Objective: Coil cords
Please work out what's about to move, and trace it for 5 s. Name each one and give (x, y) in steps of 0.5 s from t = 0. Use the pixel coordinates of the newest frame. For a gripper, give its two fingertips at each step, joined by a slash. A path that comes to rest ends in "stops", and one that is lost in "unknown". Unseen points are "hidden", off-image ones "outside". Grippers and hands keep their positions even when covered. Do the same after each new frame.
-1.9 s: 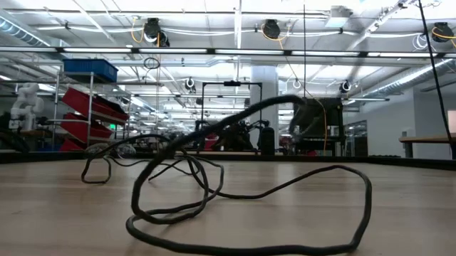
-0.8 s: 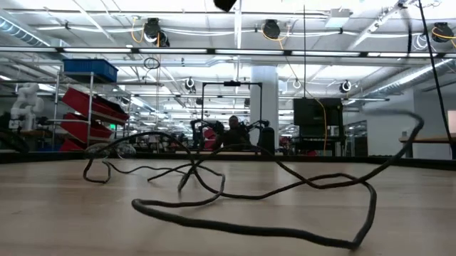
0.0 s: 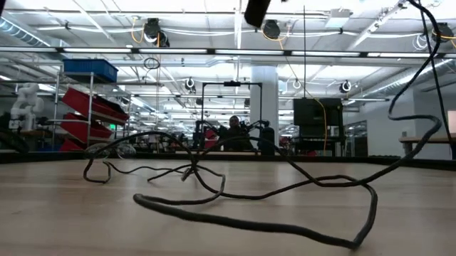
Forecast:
black cord: (269, 175) (269, 175) (271, 175) (271, 174) (266, 174) (240, 176) (218, 174) (209, 168) (210, 158) (206, 148) (200, 138)
black spool: hidden hidden hidden hidden hidden hidden hidden hidden (264, 1) (250, 2) (232, 3)
left gripper: outside outside outside (413, 14)/(409, 6) (411, 12)/(408, 2) (311, 17)/(307, 7) outside outside outside outside outside

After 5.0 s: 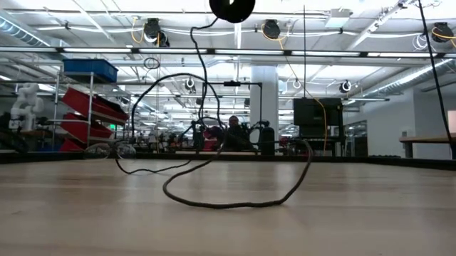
black cord: (200, 138) (207, 139) (190, 127) (199, 139) (197, 145) (199, 143) (211, 144) (224, 145) (228, 145) (232, 144) (235, 144)

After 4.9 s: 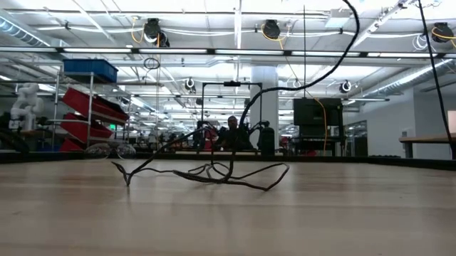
black cord: (235, 144) (234, 144) (237, 146) (234, 149) (237, 148) (242, 149) (243, 150) (243, 151) (242, 151) (229, 148) (234, 151)

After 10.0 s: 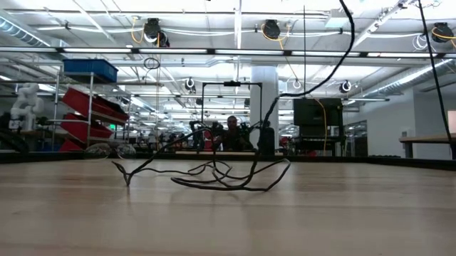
black cord: (235, 145) (234, 145) (211, 143) (189, 140) (180, 139) (184, 138) (188, 138) (191, 137) (189, 136) (187, 135) (194, 134)

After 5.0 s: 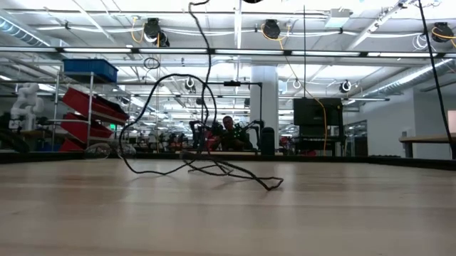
black cord: (194, 134) (207, 139) (212, 142) (217, 145) (223, 147) (230, 150) (228, 151) (227, 151) (227, 151) (225, 151) (232, 152)

